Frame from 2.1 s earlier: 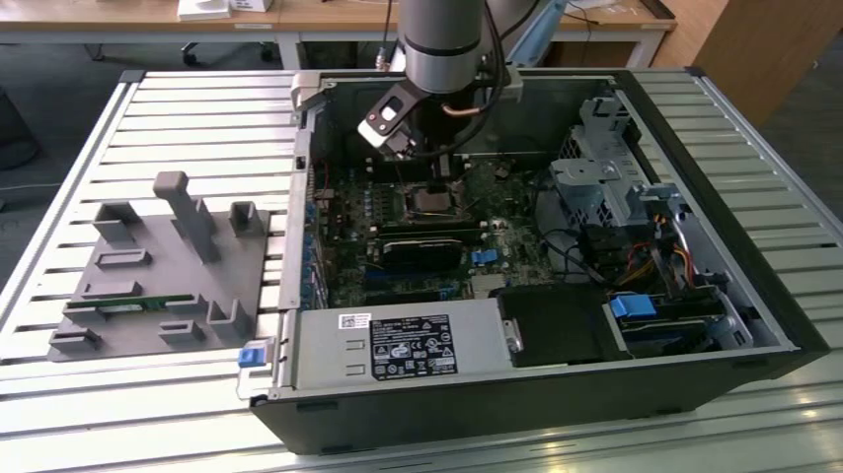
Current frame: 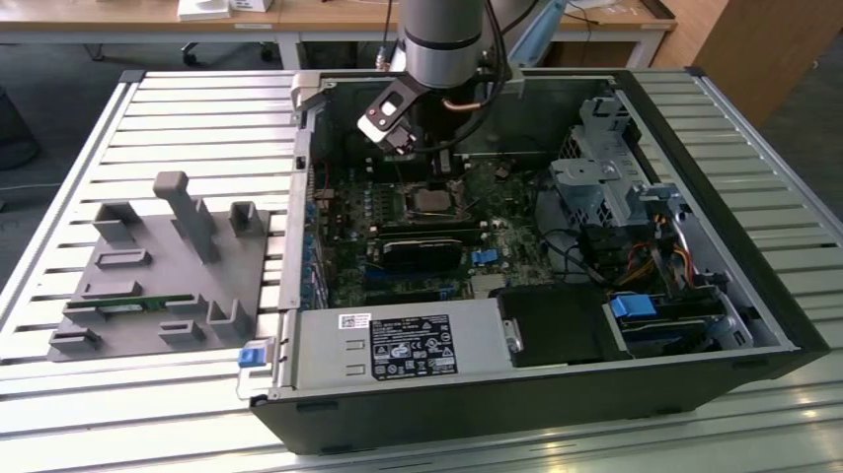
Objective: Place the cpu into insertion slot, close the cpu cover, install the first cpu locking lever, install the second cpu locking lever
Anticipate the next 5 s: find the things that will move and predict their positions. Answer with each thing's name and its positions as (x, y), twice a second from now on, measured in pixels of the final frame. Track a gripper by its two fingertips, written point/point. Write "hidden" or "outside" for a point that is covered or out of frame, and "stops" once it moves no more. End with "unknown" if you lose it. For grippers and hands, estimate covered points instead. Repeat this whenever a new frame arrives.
gripper: (437, 198)/(436, 198) (437, 198)/(436, 197) (437, 197)/(437, 197) (437, 196)/(437, 196) (437, 194)/(437, 194) (438, 188)/(438, 188) (439, 178)/(439, 178) (439, 175)/(439, 174) (442, 178)/(442, 178) (458, 178)/(458, 177) (474, 178)/(474, 177)

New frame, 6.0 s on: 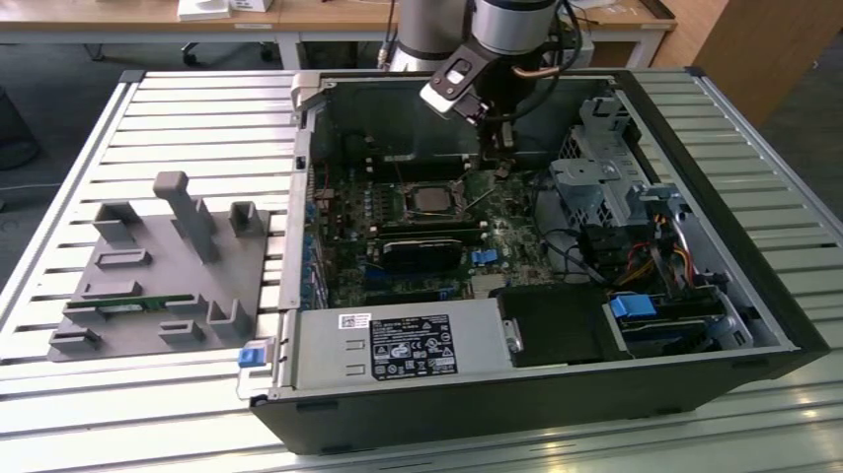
metal cpu locking lever: (481, 198) (481, 198) (481, 198) (481, 198) (481, 198) (480, 198) (478, 196) (472, 195) (465, 193) (461, 192) (458, 193)
gripper: (485, 178)/(485, 177) (489, 177)/(489, 177) (492, 176)/(492, 175) (497, 175)/(497, 175) (503, 175)/(503, 175) (503, 178)/(503, 178) (499, 181)/(499, 181) (488, 183)/(488, 183) (472, 185)/(472, 185) (463, 187)/(463, 187) (462, 192)/(462, 191)

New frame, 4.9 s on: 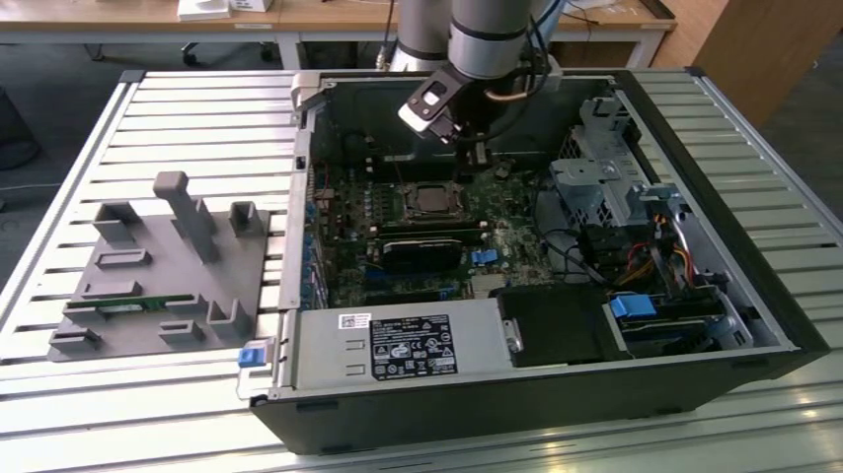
metal cpu locking lever: (458, 193) (455, 194) (452, 195) (449, 196) (446, 198) stops
gripper: (462, 191)/(462, 191) (456, 194)/(456, 194) (453, 195)/(453, 194) (446, 195)/(446, 195) (438, 196)/(438, 196) (432, 197)/(432, 196) (430, 196)/(430, 196) (430, 193)/(430, 193) (431, 188)/(431, 188) stops

